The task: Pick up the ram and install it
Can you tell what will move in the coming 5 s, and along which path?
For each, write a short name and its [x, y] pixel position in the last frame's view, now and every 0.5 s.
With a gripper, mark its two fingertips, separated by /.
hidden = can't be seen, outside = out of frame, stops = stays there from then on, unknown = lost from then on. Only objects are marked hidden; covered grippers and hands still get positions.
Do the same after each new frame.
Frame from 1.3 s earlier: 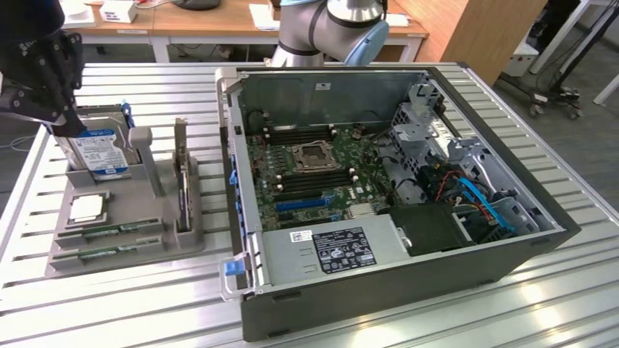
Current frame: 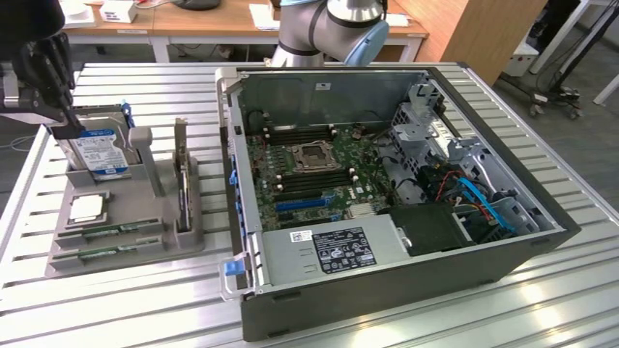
gripper: [71, 135]/[71, 135] [70, 135]/[70, 135] [71, 135]/[71, 135] [71, 135]/[71, 135] [72, 132]/[70, 139] [73, 128]/[68, 143] [74, 131]/[70, 146] [76, 134]/[72, 150] [79, 139]/[75, 154] [81, 143]/[77, 159] [83, 148]/[80, 163]

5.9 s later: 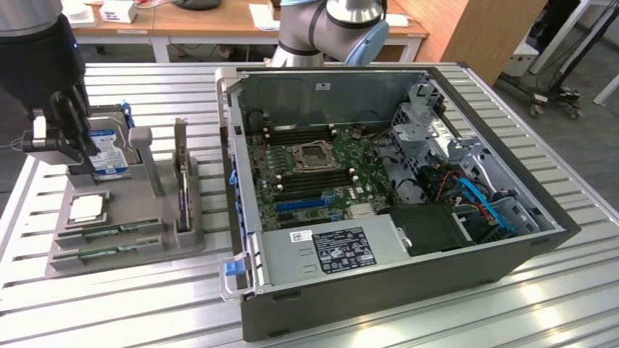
gripper: [88, 156]/[84, 171] [90, 161]/[87, 176] [92, 165]/[89, 180] [94, 168]/[91, 183] [96, 172]/[94, 187] [98, 176]/[96, 191] [100, 180]/[98, 194] [102, 183]/[100, 198] [104, 186]/[101, 201] stops

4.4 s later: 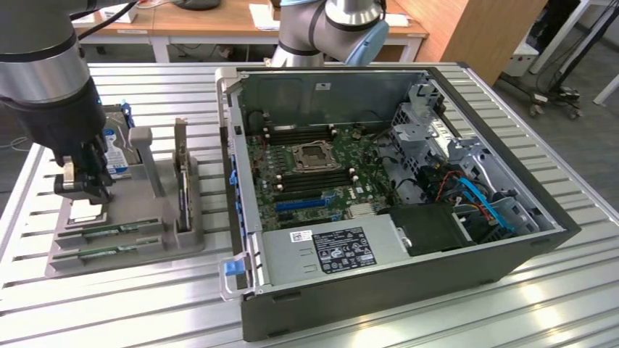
gripper: [104, 186]/[101, 201] [103, 189]/[101, 204] [102, 193]/[100, 208] [101, 197]/[99, 213] [99, 206]/[97, 222] [100, 208]/[98, 224] [102, 210]/[99, 226] [103, 212]/[100, 228] stops

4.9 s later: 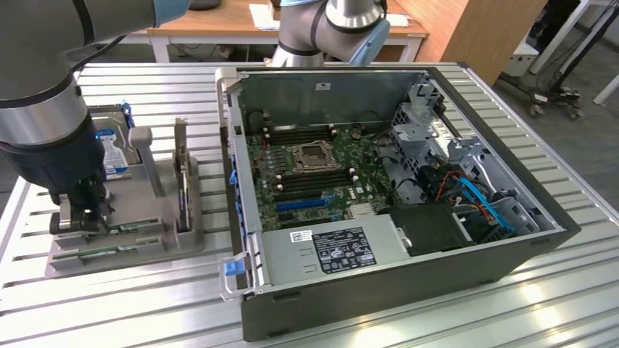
gripper: [102, 216]/[100, 232] [103, 217]/[100, 233] [104, 220]/[102, 236] [106, 222]/[103, 238] [106, 222]/[103, 238] [105, 226]/[103, 243] [105, 227]/[102, 243] [105, 228]/[103, 244] [107, 231]/[105, 247] [109, 233]/[107, 249] [110, 235]/[108, 252]

